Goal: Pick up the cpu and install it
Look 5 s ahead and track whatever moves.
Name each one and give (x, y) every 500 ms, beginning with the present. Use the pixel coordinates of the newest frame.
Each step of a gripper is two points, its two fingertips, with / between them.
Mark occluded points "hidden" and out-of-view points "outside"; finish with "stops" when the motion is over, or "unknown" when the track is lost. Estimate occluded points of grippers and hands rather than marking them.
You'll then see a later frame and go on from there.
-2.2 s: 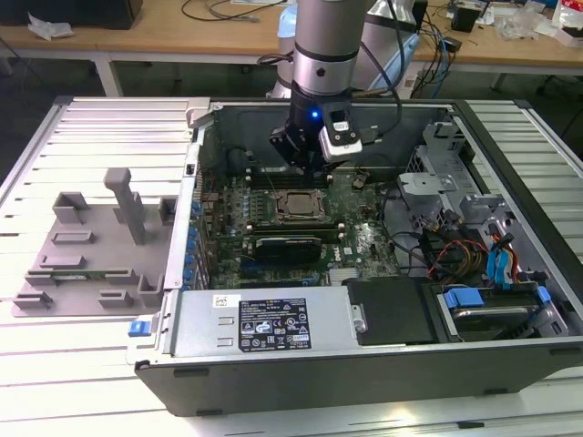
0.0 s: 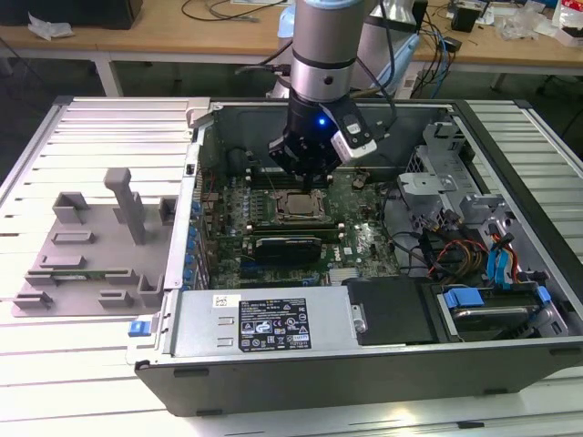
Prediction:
gripper: (305, 192)/(305, 192) (294, 198)/(294, 198) (286, 202)/(286, 202) (283, 206)/(283, 206) (283, 207)/(282, 207) (283, 208)/(282, 208) (283, 208)/(282, 208) (283, 208)/(282, 208) stops

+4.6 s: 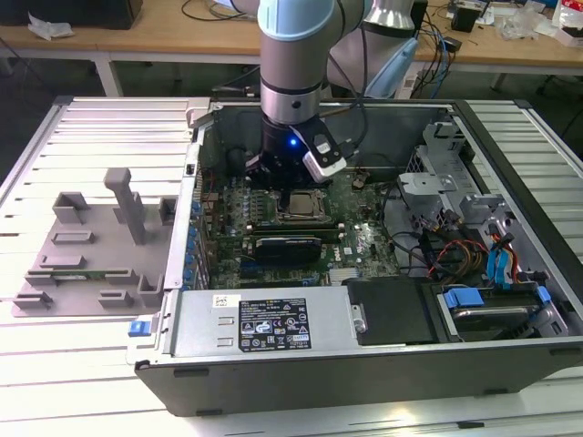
gripper: (285, 204)/(284, 204) (283, 204)/(283, 204) (283, 205)/(282, 205) (283, 207)/(282, 207) (283, 207)/(283, 207) (283, 206)/(283, 206) (283, 202)/(283, 202) (285, 201)/(285, 201) (299, 200)/(299, 200) (304, 200)/(304, 200) (305, 196)/(305, 196)

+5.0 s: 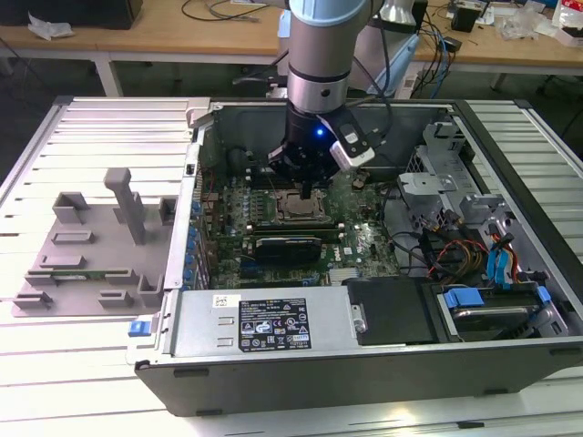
gripper: (305, 196)/(305, 196) (304, 195)/(304, 195) (304, 193)/(304, 193) (304, 193)/(304, 193) (304, 192)/(304, 192) (304, 192)/(304, 192) (305, 189)/(304, 189) (305, 184)/(305, 184) (305, 183)/(304, 184) (293, 184)/(293, 184) (282, 184)/(281, 184)

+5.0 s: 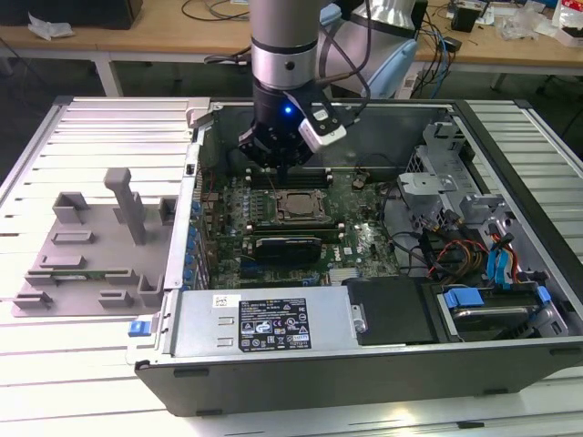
thin metal socket lever: (270, 180) (270, 180) (270, 180) (270, 180) (270, 180) (270, 180) (271, 180) (272, 179) (285, 181) (293, 182) (293, 182)
gripper: (282, 184)/(281, 184) (272, 184)/(272, 184) (264, 184)/(264, 184) (259, 180)/(259, 180) (253, 171)/(253, 171) (252, 170)/(252, 170) (254, 168)/(253, 168) (267, 168)/(266, 168) (283, 168)/(283, 168) (299, 169)/(298, 169) (310, 170)/(309, 170)

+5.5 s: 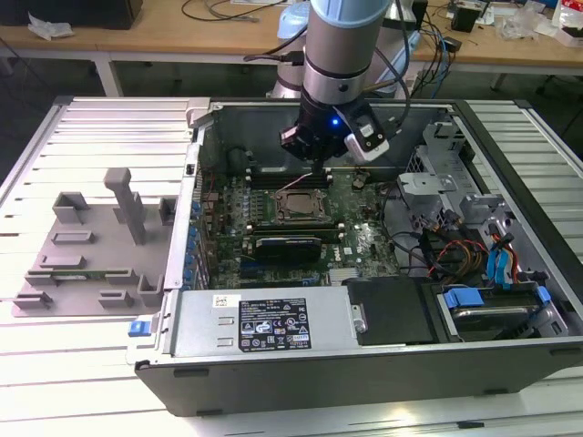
gripper: (316, 171)/(315, 171) (316, 171)/(316, 171) (314, 171)/(313, 172) (313, 172)/(313, 172) (312, 172)/(312, 172) (311, 172)/(311, 172) (309, 173)/(309, 173) (306, 175)/(305, 175) (303, 177)/(303, 177) stops

